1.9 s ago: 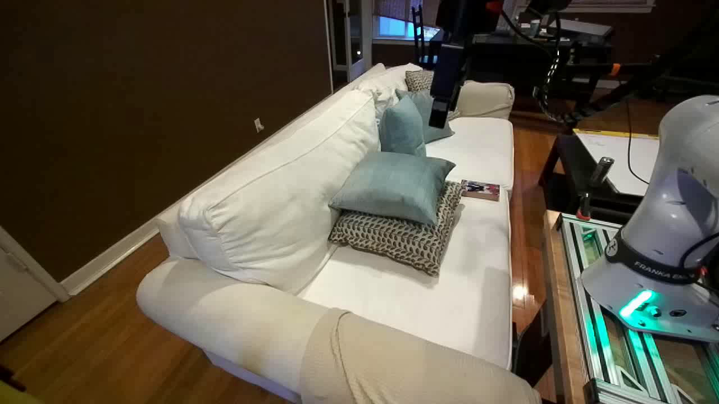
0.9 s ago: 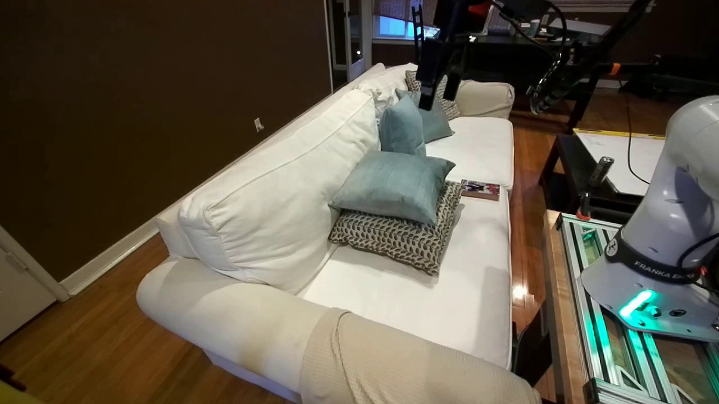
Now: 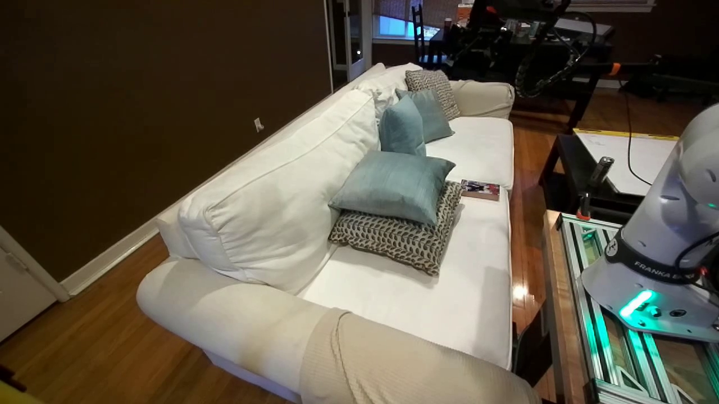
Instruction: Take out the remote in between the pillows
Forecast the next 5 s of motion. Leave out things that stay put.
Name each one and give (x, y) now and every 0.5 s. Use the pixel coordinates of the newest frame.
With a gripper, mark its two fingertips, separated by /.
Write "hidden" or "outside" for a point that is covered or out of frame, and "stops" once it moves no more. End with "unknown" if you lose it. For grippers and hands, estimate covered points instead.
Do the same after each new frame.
gripper: (480, 76)/(450, 77) (480, 76)/(449, 75) (472, 86)/(443, 86) (465, 99)/(438, 98) (465, 107)/(440, 106) (464, 107)/(439, 106) (459, 123)/(435, 123) (451, 132)/(429, 132) (448, 141)/(426, 141) (451, 147)/(430, 147) (445, 152)/(424, 151)

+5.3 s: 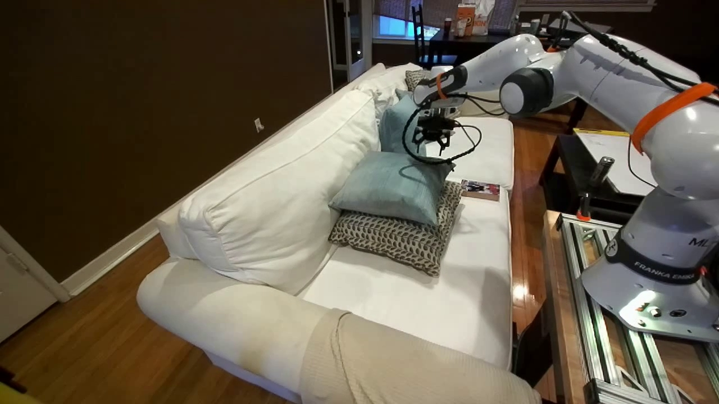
gripper: (441, 154)/(420, 152) (440, 160)/(420, 158) (436, 161)/(416, 159) (432, 166)/(413, 164) (428, 169)/(409, 166) (429, 172)/(410, 169) (423, 174)/(415, 173) (422, 172)/(417, 171) (426, 168)/(410, 165) (428, 168)/(409, 165) (426, 174)/(407, 170)

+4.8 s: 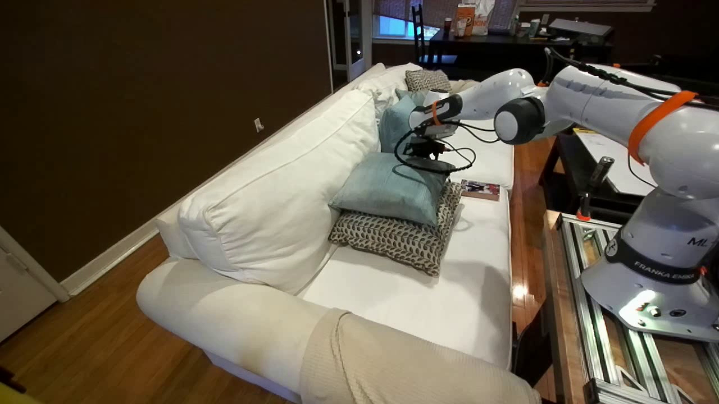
gripper: (428, 170)/(409, 166) (422, 176)/(403, 173) (417, 178)/(403, 175) (418, 177)/(407, 175) (424, 172)/(413, 169) (429, 168)/(419, 165) (438, 158)/(427, 155) (445, 154)/(434, 151) (449, 158)/(438, 156) (456, 163)/(438, 159) (462, 160)/(442, 158)

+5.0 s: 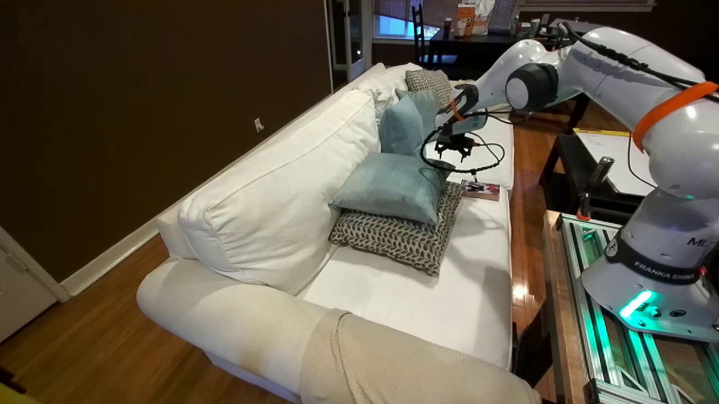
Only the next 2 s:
gripper: (462, 160)/(442, 158) (472, 144)/(452, 143) (479, 140)/(458, 140) (492, 132)/(469, 134) (496, 127)/(473, 129)

